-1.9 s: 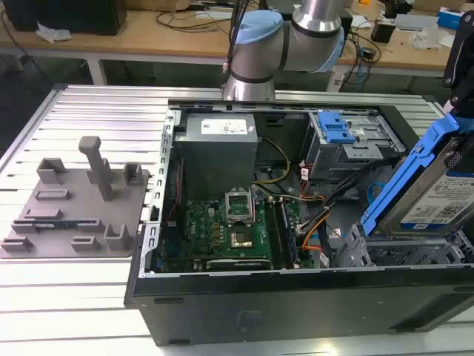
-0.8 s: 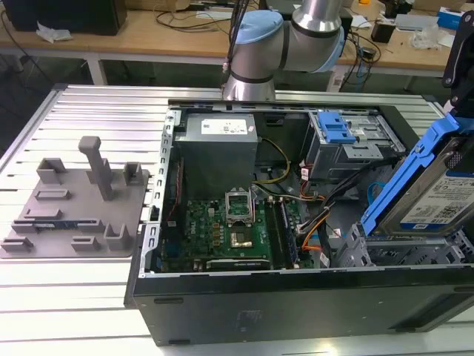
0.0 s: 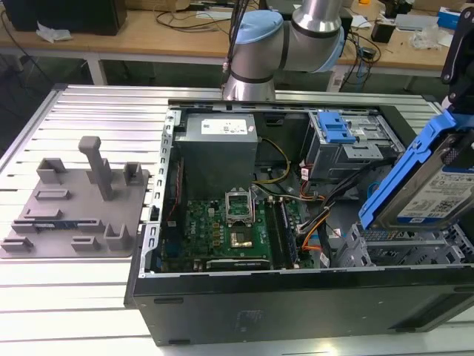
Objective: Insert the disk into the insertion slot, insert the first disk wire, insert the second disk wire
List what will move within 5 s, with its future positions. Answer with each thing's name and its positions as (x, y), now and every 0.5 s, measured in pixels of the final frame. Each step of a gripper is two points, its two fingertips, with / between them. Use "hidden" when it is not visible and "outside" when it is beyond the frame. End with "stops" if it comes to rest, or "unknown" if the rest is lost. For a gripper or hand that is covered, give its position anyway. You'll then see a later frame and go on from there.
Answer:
hard disk in blue caddy: (441, 179) (443, 179) (445, 179) (447, 179) (448, 180) (446, 179) (444, 179) (442, 181) (441, 182) (437, 186) (434, 190)
gripper: (440, 138)/(455, 159) (440, 137)/(455, 157) (443, 138)/(459, 158) (445, 139)/(461, 159) (445, 140)/(461, 160) (444, 140)/(460, 160) (441, 138)/(456, 158) (439, 141)/(454, 160) (436, 145)/(450, 165) (433, 149)/(447, 169) (431, 152)/(445, 171)

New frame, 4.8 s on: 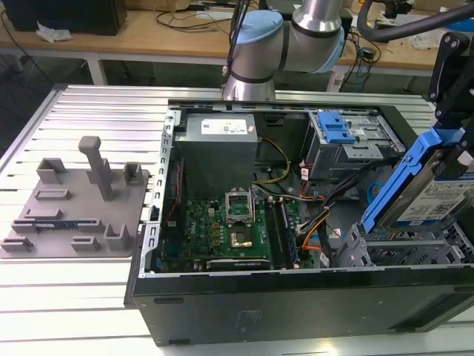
hard disk in blue caddy: (435, 188) (432, 192) (430, 195) (427, 200) (422, 207) (417, 215) (413, 222) (408, 227) (398, 241) (384, 261) (384, 261)
gripper: (432, 151)/(446, 170) (430, 153)/(444, 173) (427, 157)/(441, 176) (426, 160)/(440, 180) (422, 167)/(435, 186) (416, 176)/(428, 195) (411, 183)/(422, 203) (406, 190)/(417, 210) (403, 189)/(417, 215) stops

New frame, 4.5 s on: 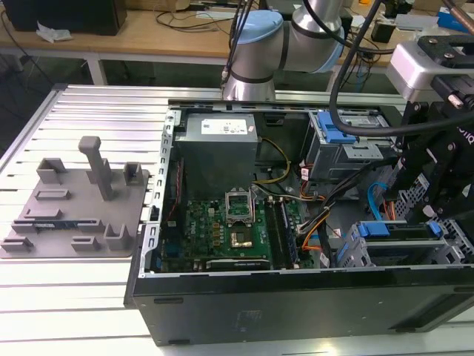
gripper: (402, 188)/(418, 217) (402, 188)/(418, 217) (402, 188)/(418, 217) (401, 186)/(417, 215) (393, 175)/(409, 199) (391, 172)/(408, 193) (391, 171)/(410, 189) (394, 172)/(414, 187) (392, 174)/(410, 189) (388, 168)/(405, 181) (392, 161)/(408, 173)

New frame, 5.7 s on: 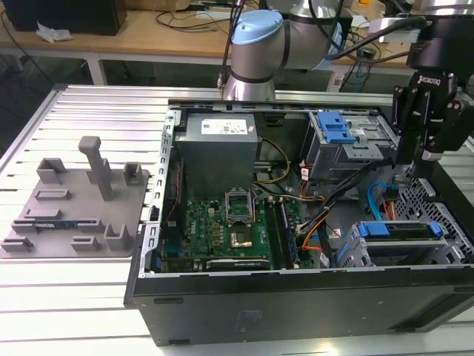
gripper: (405, 163)/(422, 174) (403, 164)/(418, 176) (401, 160)/(415, 170) (400, 164)/(414, 175) (402, 167)/(415, 177) (402, 168)/(416, 178) (404, 171)/(418, 181) (403, 172)/(418, 181) (404, 176)/(416, 183) (403, 176)/(414, 182) (404, 177)/(412, 182)

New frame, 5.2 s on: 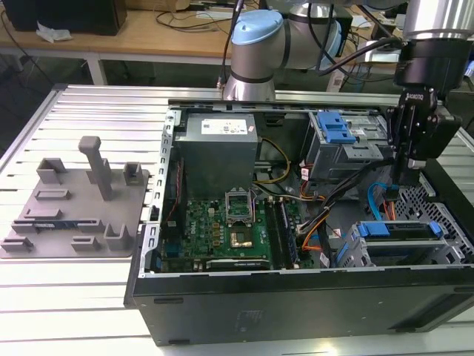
gripper: (403, 177)/(411, 183) (403, 178)/(410, 183) (405, 180)/(407, 182) (407, 183)/(409, 184) (410, 185)/(412, 187) (406, 185)/(408, 187) (403, 184)/(405, 186) (404, 184)/(406, 187) (406, 184)/(409, 187) (407, 185)/(409, 188) (411, 188)/(413, 190)

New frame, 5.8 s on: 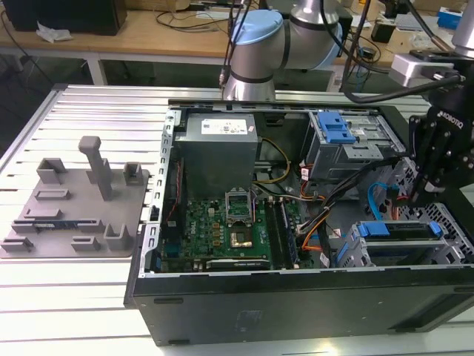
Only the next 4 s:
gripper: (421, 197)/(424, 200) (423, 199)/(426, 202) (420, 196)/(422, 200) (415, 191)/(418, 194) (415, 191)/(418, 194) (414, 191)/(416, 195) (414, 192)/(417, 195) stops

